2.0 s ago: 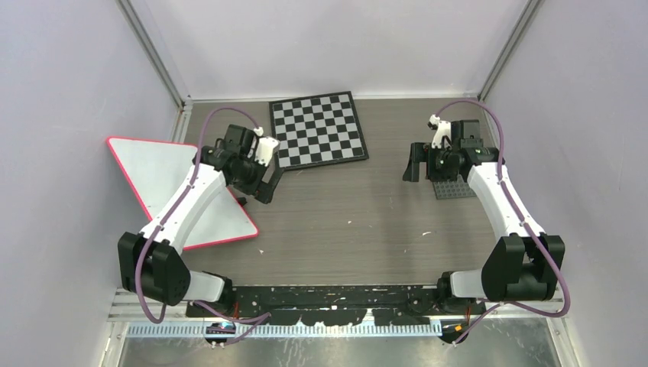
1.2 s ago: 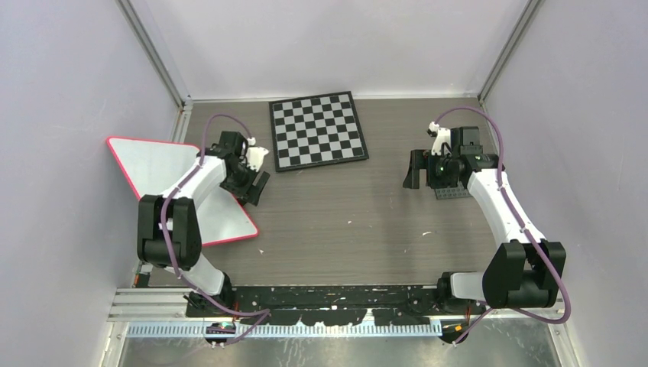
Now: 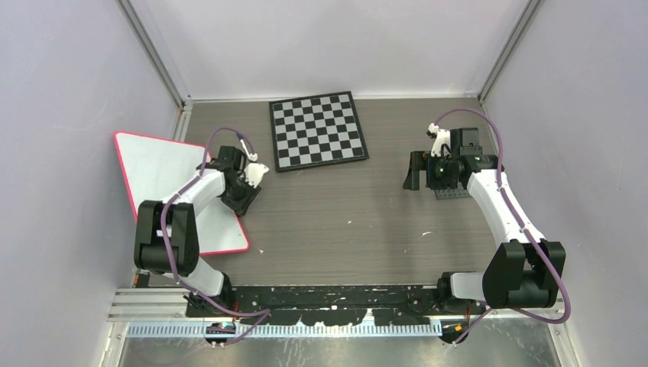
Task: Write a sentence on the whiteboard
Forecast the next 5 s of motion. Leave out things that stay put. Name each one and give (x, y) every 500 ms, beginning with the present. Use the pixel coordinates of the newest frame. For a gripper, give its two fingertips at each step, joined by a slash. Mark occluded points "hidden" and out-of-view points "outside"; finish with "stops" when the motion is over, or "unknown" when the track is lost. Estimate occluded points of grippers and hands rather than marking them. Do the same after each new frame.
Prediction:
red-framed whiteboard: (178, 196) (183, 204) (195, 208) (205, 209) (223, 205) (226, 206) stops
robot's left gripper: (238, 208)/(244, 213) (240, 214)/(244, 218) (258, 228)/(260, 233) (267, 233)/(269, 238) (277, 240)/(278, 244) (281, 243)/(280, 248) (293, 258)/(292, 259) (299, 254)/(296, 262) (306, 218)/(309, 239) (282, 202)/(291, 223) (280, 235)/(282, 253)
robot's right gripper: (405, 187)/(430, 186) (405, 187)/(430, 186) (405, 187)/(431, 186) (406, 187)/(432, 186) (407, 188)/(433, 187) (407, 188)/(433, 187) (408, 188)/(434, 187) (408, 189)/(434, 188) (406, 189)/(432, 188) (390, 184)/(412, 182) (373, 173)/(393, 170)

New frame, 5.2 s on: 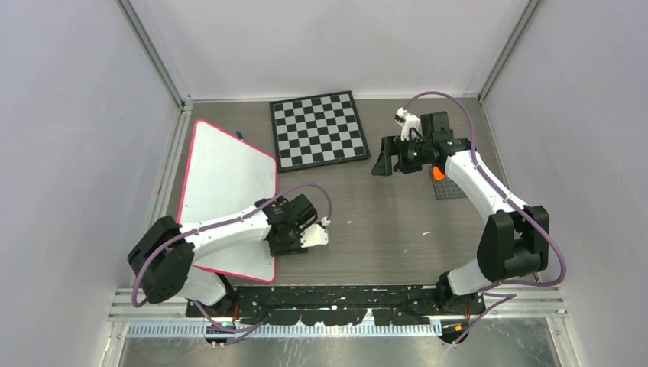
red-framed whiteboard: (229, 205) (223, 202) (214, 196) (216, 192) (227, 194) (254, 195) (293, 193) (315, 193) (331, 197) stops
robot's left gripper: (278, 239)/(279, 252) (273, 244)/(273, 248) (257, 244)/(256, 249) (248, 250)/(246, 254) (257, 255)/(254, 259) (277, 257)/(274, 260) (305, 258)/(301, 261) (320, 260)/(316, 262) (332, 259)/(319, 266) (359, 255)/(333, 278) (308, 121)/(328, 147)
robot's right gripper: (373, 172)/(393, 169) (375, 172)/(395, 168) (376, 173)/(396, 170) (376, 175)/(397, 171) (377, 174)/(398, 171) (381, 173)/(402, 170) (413, 165)/(435, 169) (419, 167)/(440, 172) (418, 170)/(439, 175) (418, 166)/(440, 170) (418, 164)/(440, 169)

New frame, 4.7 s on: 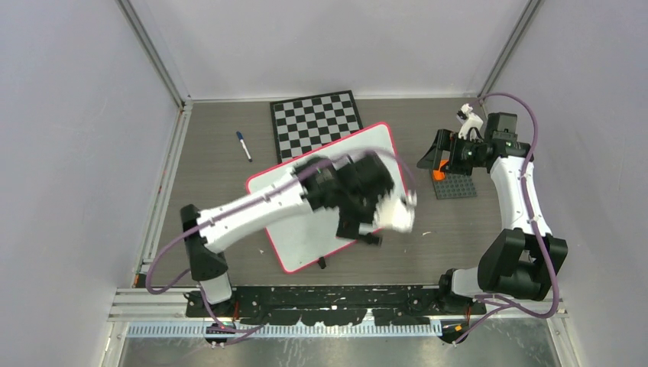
white marker pen: (244, 146) (244, 146) (244, 146) (244, 146) (235, 153) (224, 135) (232, 89) (276, 85) (304, 90) (307, 92) (333, 133)
blue marker cap: (239, 135) (239, 135) (239, 135) hidden hidden hidden (223, 67) (269, 62) (299, 68) (302, 71) (323, 112)
robot's left gripper: (367, 199)/(359, 235) (234, 97)/(264, 100) (216, 140)/(238, 132) (234, 147)/(251, 141) (238, 153)/(242, 152) (229, 150)/(230, 149) (228, 83)/(229, 83) (295, 99)/(296, 98) (307, 100)/(307, 99) (309, 101)/(310, 100) (268, 102)/(281, 112)
robot's right gripper: (419, 165)/(440, 169) (418, 163)/(440, 168) (419, 163)/(440, 168) (419, 164)/(440, 170) (418, 164)/(439, 170) (403, 141)/(426, 141) (365, 124)/(384, 122) (313, 117)/(325, 120) (302, 118)/(309, 120) (304, 121)/(304, 122) (338, 158)/(340, 156)

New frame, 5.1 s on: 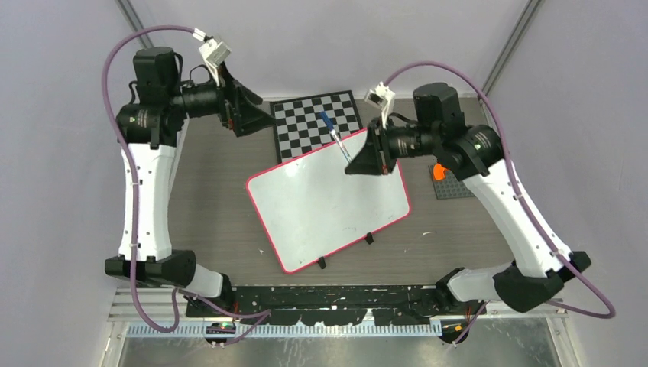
white marker pen: (338, 141) (343, 185) (342, 209) (341, 202) (341, 163) (345, 159) (352, 162) (353, 166) stops
blue marker cap: (327, 121) hidden hidden hidden (316, 169) (322, 164) (327, 166) (328, 168) stops
robot's left gripper: (265, 101)/(278, 120) (313, 188)/(307, 218) (324, 200)/(317, 224) (319, 213)/(319, 216) (325, 175)/(325, 177) (332, 174)/(333, 176) (337, 177)/(337, 179) (336, 180)/(337, 182) (335, 182)/(335, 185) stops
robot's right gripper: (346, 169)/(348, 168) (358, 218)/(359, 217) (359, 236)/(359, 234) (353, 225)/(357, 212) (352, 160)/(360, 159) (345, 155)/(349, 157) (340, 166)/(343, 166) (340, 170)/(343, 170) stops

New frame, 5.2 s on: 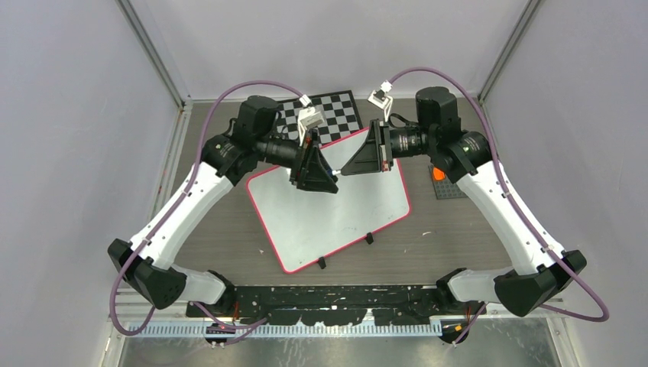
white marker pen: (354, 170) (356, 169) (360, 165) (368, 158) (377, 159) (370, 177) (365, 185) (363, 190) (362, 190) (362, 188) (363, 177)
blue marker cap: (328, 172) (330, 173) (324, 176) (286, 170) (214, 152) (214, 200) (218, 217) (221, 225) stops
robot's left gripper: (336, 180)/(337, 188) (327, 167)/(328, 177) (330, 178)/(330, 179) (307, 177)/(307, 178) (215, 149)/(216, 149) (214, 202)/(215, 202) (218, 222)/(220, 222) (220, 226)/(223, 226) (220, 228)/(225, 228) (214, 209)/(229, 211) (209, 182)/(233, 183)
robot's right gripper: (343, 171)/(344, 171) (346, 172)/(347, 171) (348, 173)/(348, 173) (376, 152)/(377, 152) (379, 159)/(380, 158) (370, 177)/(371, 177) (364, 187)/(366, 186) (363, 191)/(364, 190) (362, 192)/(363, 191) (360, 191)/(362, 190) (360, 177)/(362, 175)

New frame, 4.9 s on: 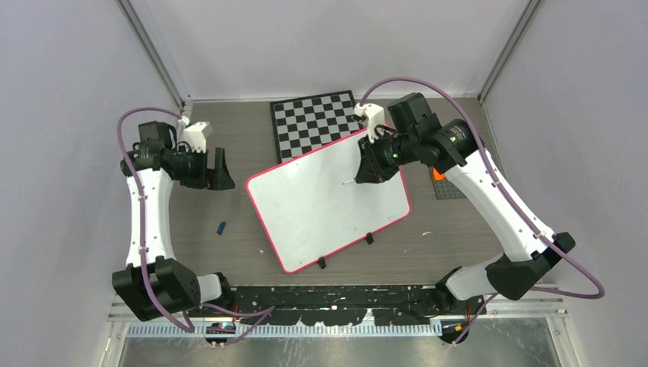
white marker pen: (361, 178) (365, 172) (340, 189) (322, 198) (311, 202) (294, 198) (281, 195) (281, 198) (281, 200) stops
robot's left gripper: (210, 182)/(234, 184) (212, 172)/(238, 174) (247, 177)/(263, 183) (256, 178)/(269, 183) (262, 181)/(270, 184) stops
robot's right gripper: (358, 179)/(360, 177) (363, 171)/(365, 170) (337, 190)/(338, 188) (321, 201)/(322, 198) (309, 204)/(311, 201) (288, 193)/(290, 190) (279, 198)/(280, 195) (279, 202)/(281, 200) stops

